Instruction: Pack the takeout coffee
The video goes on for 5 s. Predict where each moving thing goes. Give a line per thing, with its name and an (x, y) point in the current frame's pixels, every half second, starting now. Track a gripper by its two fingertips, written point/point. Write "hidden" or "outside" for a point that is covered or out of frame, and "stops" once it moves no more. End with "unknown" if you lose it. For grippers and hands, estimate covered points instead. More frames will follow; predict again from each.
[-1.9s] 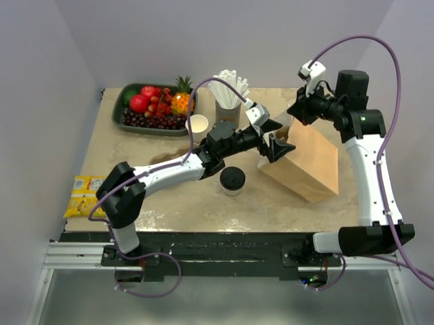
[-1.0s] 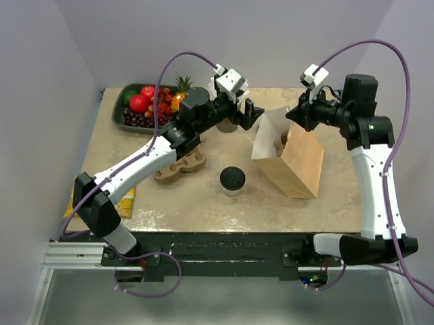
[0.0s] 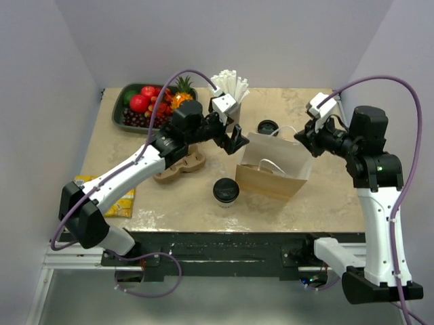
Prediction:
brown paper bag: (273, 167) (278, 162) (283, 157) (288, 153) (290, 150) (293, 150) (295, 154) (296, 157) (295, 153) stops
cardboard cup carrier: (268, 175) (272, 168) (277, 160) (280, 154) (279, 149) (278, 145) (277, 143) (277, 144) hidden hidden hidden
robot's left gripper: (234, 121)/(248, 140) (240, 103)/(256, 123) (250, 104)/(262, 118) (259, 144)/(268, 151) (259, 150)/(269, 149) (261, 148)/(269, 145) (265, 146)/(272, 143) (268, 153)/(275, 149) (269, 155)/(276, 150) (272, 143)/(278, 139) (266, 147)/(272, 141)
robot's right gripper: (296, 135)/(296, 134) (301, 91)/(301, 91) (285, 143)/(285, 142) (284, 136)/(284, 135) (283, 128)/(283, 128) (282, 130)/(282, 130) (279, 133)/(279, 132) (277, 132)/(278, 132) (278, 128)/(279, 128) stops

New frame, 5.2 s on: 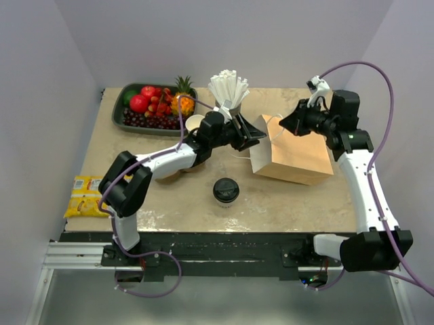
brown paper bag: (292, 151) (294, 150) (294, 150) (296, 148) (303, 138) (310, 128) (311, 124) (304, 144) (305, 147) (305, 145) (303, 141)
cardboard cup carrier: hidden hidden hidden hidden hidden (260, 111) (257, 120) (256, 154) (262, 174) (260, 174) (256, 178)
robot's left gripper: (259, 142)/(265, 135) (265, 145)/(271, 140) (273, 147)/(278, 143) (281, 147)/(281, 147) (258, 129)/(258, 129) (246, 117)/(246, 117) (238, 118)/(238, 118) (243, 148)/(243, 148) (254, 161)/(255, 161) (242, 160)/(248, 161) (245, 141)/(240, 157)
robot's right gripper: (281, 122)/(281, 122) (281, 120)/(281, 120) (281, 120)/(281, 120) (281, 121)/(281, 121) (287, 119)/(287, 119) (310, 106)/(310, 106) (326, 77)/(326, 76) (340, 101)/(340, 101) (338, 104)/(338, 104) (336, 101)/(336, 101) (325, 98)/(326, 98)

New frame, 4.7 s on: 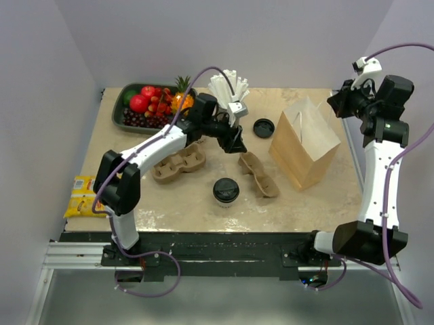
brown paper bag: (304, 143) (301, 139) (296, 145) (294, 150) (294, 149) (297, 144) (299, 147) (300, 151) (300, 154) (299, 159) (296, 164)
cardboard cup carrier: (258, 175) (253, 181) (250, 183) (249, 182) (250, 181) (258, 176) (265, 172) (270, 169) (276, 166) (280, 165) (280, 167)
robot's left gripper: (243, 141)/(247, 151) (252, 164)/(240, 176) (257, 170)/(245, 176) (255, 176)/(244, 181) (253, 178)/(246, 181) (263, 171)/(256, 176) (275, 173)/(270, 181) (272, 170)/(268, 179) (278, 163)/(274, 169) (283, 161)/(279, 167) (283, 165)/(279, 171)
robot's right gripper: (330, 99)/(330, 99) (321, 100)/(322, 100) (313, 107)/(314, 107) (309, 113)/(309, 113) (308, 116)/(308, 116) (313, 105)/(314, 105) (317, 102)/(317, 102) (311, 124)/(312, 124) (307, 129)/(307, 129) (306, 132)/(306, 132) (302, 139)/(303, 138)

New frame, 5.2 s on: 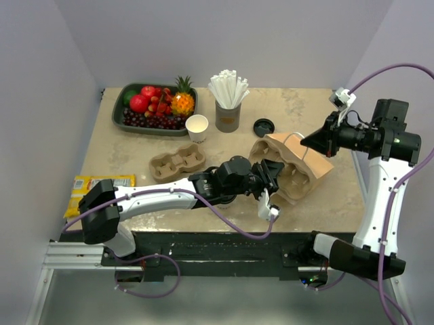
brown paper bag: (296, 166) (294, 166) (292, 169) (291, 170) (291, 171) (290, 172) (289, 173) (287, 169) (286, 164) (287, 164) (290, 164)
cardboard cup carrier: (280, 169) (277, 171) (275, 172) (275, 173) (275, 174) (274, 175) (273, 175) (271, 169) (270, 164) (268, 166) (267, 170)
robot's left gripper: (283, 166)/(279, 172) (278, 168)/(274, 174) (277, 169)/(273, 175) (277, 171)/(272, 177) (280, 170)/(276, 176) (277, 173)/(273, 179) (274, 170)/(270, 177) (271, 165)/(268, 171) (270, 159)/(266, 166) (267, 162)/(263, 168) (265, 169)/(261, 173)
robot's right gripper: (302, 140)/(302, 140) (302, 139)/(302, 139) (298, 140)/(298, 140) (295, 145)/(295, 144) (295, 147)/(295, 147) (294, 146)/(295, 146) (291, 148)/(291, 148) stops

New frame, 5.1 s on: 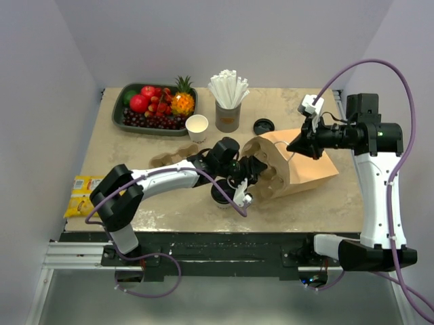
brown paper bag: (290, 164) (298, 156) (293, 136) (278, 149) (285, 167) (290, 176) (294, 183) (300, 189) (304, 188) (305, 183) (306, 181)
cardboard cup carrier: (267, 170) (277, 162) (275, 156) (269, 147) (271, 161) hidden hidden hidden hidden hidden hidden
robot's left gripper: (266, 168)/(261, 172) (280, 159)/(276, 164) (283, 151)/(279, 156) (281, 144)/(278, 149) (282, 164)/(278, 169) (280, 169)/(278, 174) (275, 177)/(273, 182) (282, 185)/(279, 190) (291, 183)/(288, 188) (293, 179)/(292, 183) (291, 178)/(291, 182)
robot's right gripper: (287, 147)/(287, 147) (285, 152)/(285, 151) (276, 164)/(277, 164) (276, 159)/(276, 158) (271, 165)/(271, 165) (270, 166)/(270, 165) (271, 160)/(271, 160) (267, 169)/(267, 169) (264, 175)/(264, 175) (260, 176)/(260, 176) (259, 169)/(259, 169)

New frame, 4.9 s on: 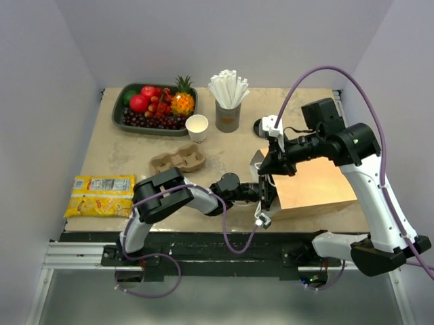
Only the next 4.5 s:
brown paper bag: (305, 183) (309, 173) (296, 183) (296, 173) (293, 172) (291, 171) (291, 172) (288, 174) (283, 170) (280, 166)
robot's left gripper: (292, 179)/(291, 183) (296, 167)/(294, 172) (286, 179)/(282, 184) (287, 172)/(283, 178) (288, 170)/(284, 176) (289, 168)/(286, 174) (290, 168)/(287, 173) (287, 169)/(285, 175) (289, 163)/(287, 168) (291, 155)/(289, 160)
robot's right gripper: (258, 172)/(258, 171) (269, 143)/(270, 142) (270, 126)/(287, 110) (267, 148)/(273, 133) (280, 164)/(290, 148) (284, 169)/(293, 156) (290, 161)/(290, 161) (282, 164)/(282, 163) (276, 164)/(276, 164) (274, 164)/(274, 164)

